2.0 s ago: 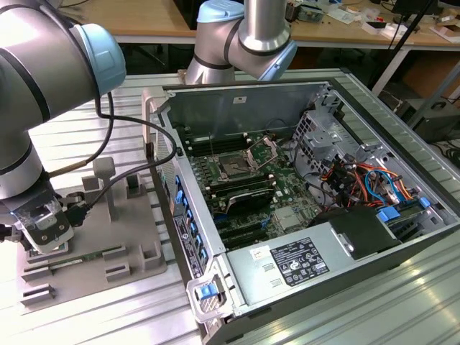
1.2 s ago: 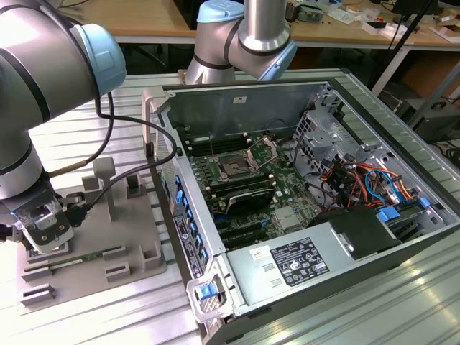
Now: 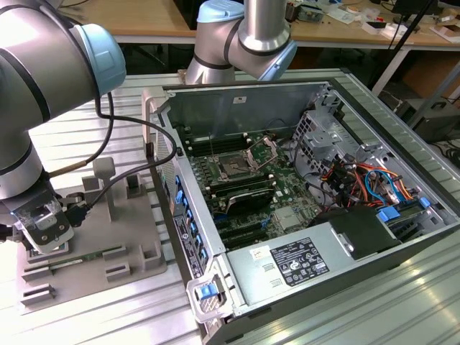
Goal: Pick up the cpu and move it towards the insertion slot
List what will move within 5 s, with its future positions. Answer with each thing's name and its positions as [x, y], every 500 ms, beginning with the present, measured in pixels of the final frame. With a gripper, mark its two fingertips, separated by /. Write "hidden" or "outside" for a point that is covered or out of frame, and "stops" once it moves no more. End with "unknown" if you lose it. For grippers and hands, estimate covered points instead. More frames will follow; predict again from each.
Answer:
square silver CPU: [47, 237] [47, 237] [47, 237] [47, 236] [46, 234] [46, 233] [45, 232] [43, 230] [41, 228] [40, 226] [38, 224]
gripper: [64, 236]/[33, 244] [64, 236]/[33, 244] [64, 236]/[32, 243] [63, 234]/[31, 242] [62, 232]/[30, 240] [61, 231]/[29, 238] [60, 229]/[28, 237] [59, 227]/[26, 234] [58, 224]/[24, 232] [57, 222]/[22, 229] [55, 219]/[21, 226]

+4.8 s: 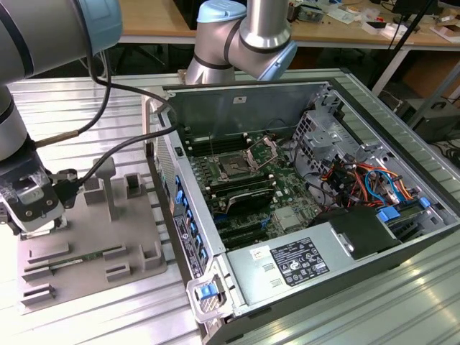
square silver CPU: [39, 225] [38, 224] [37, 223] [36, 222] [36, 222] [35, 220] [33, 218] [32, 217] [30, 214] [28, 212] [26, 209]
gripper: [56, 220]/[21, 228] [55, 218]/[20, 225] [54, 217]/[19, 224] [54, 216]/[18, 223] [54, 216]/[18, 223] [53, 214]/[17, 222] [52, 212]/[16, 220] [51, 210]/[14, 218] [50, 208]/[13, 215] [49, 206]/[11, 213] [48, 204]/[10, 211]

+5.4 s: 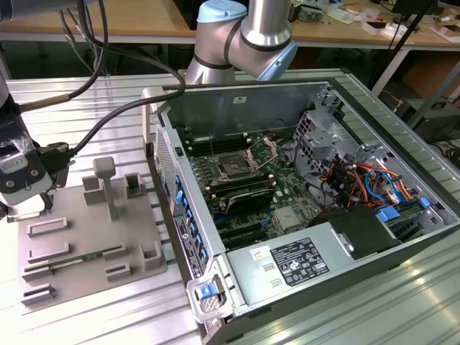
square silver CPU: [24, 207] [23, 204] [21, 202] [20, 199] [18, 197] [16, 194] [14, 190] [13, 188] [11, 185] [10, 182] [9, 180]
gripper: [47, 202]/[8, 209] [46, 199]/[7, 207] [44, 197]/[5, 204] [43, 194]/[3, 201] [42, 191]/[1, 199] [40, 189]/outside [39, 186]/outside [37, 182]/outside [36, 180]/outside [35, 178]/outside [34, 177]/outside

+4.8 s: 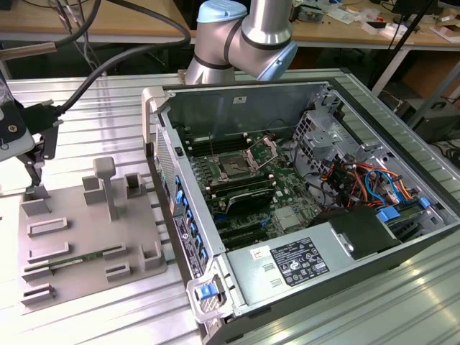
square silver CPU: [9, 180] [8, 178] [7, 176] [6, 173] [5, 172] [5, 171] [4, 171] [4, 170] stops
gripper: [35, 177]/outside [34, 176]/outside [33, 173]/outside [32, 171]/outside [31, 170]/outside [31, 169]/outside [30, 168]/outside stops

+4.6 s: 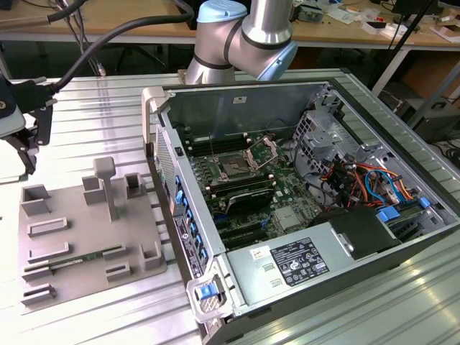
square silver CPU: [3, 167] [2, 167] [2, 166] [2, 165] [1, 164] [1, 163] [1, 162] [0, 161] [0, 160] stops
gripper: [29, 166]/outside [29, 165]/outside [28, 164]/outside [28, 163]/outside [27, 162]/outside [27, 161]/outside [26, 160]/outside [26, 159]/outside [25, 158]/outside stops

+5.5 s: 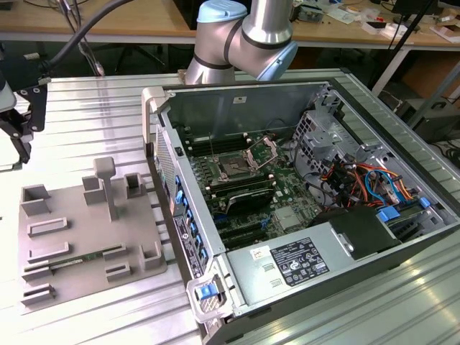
square silver CPU: [0, 155] [0, 154] [0, 152] [0, 150] [0, 150] [0, 150] [1, 149] [3, 149] [6, 148] [9, 148] [10, 147]
gripper: [23, 154]/outside [23, 153]/outside [22, 151]/outside [21, 149]/outside [21, 148]/outside [22, 148]/outside [24, 148]/outside [27, 148]/outside [30, 147]/outside [33, 147]/outside [36, 147]/outside

